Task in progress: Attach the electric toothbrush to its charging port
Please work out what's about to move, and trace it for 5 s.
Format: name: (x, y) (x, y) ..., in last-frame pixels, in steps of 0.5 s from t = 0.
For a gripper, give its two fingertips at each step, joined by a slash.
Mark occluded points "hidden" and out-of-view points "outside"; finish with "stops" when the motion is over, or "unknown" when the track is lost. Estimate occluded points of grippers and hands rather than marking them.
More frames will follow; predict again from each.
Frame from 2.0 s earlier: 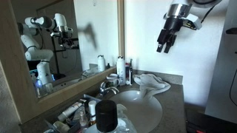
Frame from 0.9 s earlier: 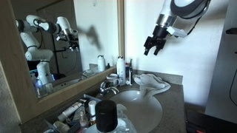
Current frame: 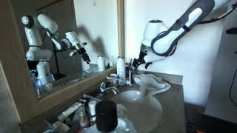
white and black electric toothbrush: (131, 74) (131, 74) (131, 74) (131, 74) (131, 74) (132, 73) (133, 72) (131, 70) (121, 71) (112, 72) (98, 76)
gripper: (145, 68)/(136, 70) (140, 69)/(131, 72) (137, 71)/(128, 73) (133, 71)/(128, 73) (131, 72)/(129, 72) (131, 71)/(129, 72) (135, 70)/(132, 70) (133, 66)/(131, 66) (124, 65)/(121, 66) (112, 66)/(110, 68) (97, 67)/(94, 69)

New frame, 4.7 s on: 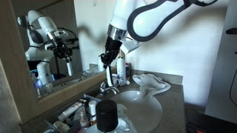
white and black electric toothbrush: (109, 72) (92, 78) (75, 85) (58, 93) (49, 101) (46, 106) (43, 110) (43, 112) (41, 112) stops
gripper: (108, 66)/(105, 67) (91, 69)/(88, 71) (72, 76)/(69, 79) (55, 83)/(52, 87) (45, 91)/(42, 95) (38, 96)/(36, 101) (38, 102)/(37, 106) (37, 104)/(35, 108) (36, 105)/(34, 109) (34, 112)/(32, 116) (37, 104)/(35, 107)

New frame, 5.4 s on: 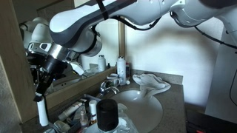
white and black electric toothbrush: (42, 106) (42, 106) (42, 109) (41, 113) stops
gripper: (39, 98)/(37, 101) (39, 97)/(37, 100) (39, 100)/(37, 104) (36, 106)/(34, 109) (36, 106)/(34, 110) (35, 105)/(33, 109) (35, 104)/(33, 108) (37, 104)/(35, 107) (37, 105)/(36, 108) stops

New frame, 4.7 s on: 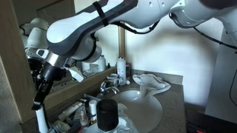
gripper: (37, 105)/(35, 109) (36, 106)/(34, 110) (35, 107)/(34, 111) (34, 108)/(34, 112) (36, 108)/(37, 111) (40, 109)/(42, 112) (38, 110)/(41, 113) (36, 112)/(39, 115) (38, 110)/(44, 116) (37, 104)/(48, 115) (38, 103)/(49, 114)

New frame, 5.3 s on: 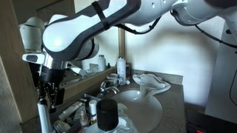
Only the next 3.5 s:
gripper: (41, 101)/(52, 112) (44, 99)/(54, 110) (45, 98)/(54, 109) (52, 92)/(59, 102) (79, 77)/(81, 85) (103, 61)/(101, 67) (121, 57)/(116, 61) (127, 57)/(120, 60)

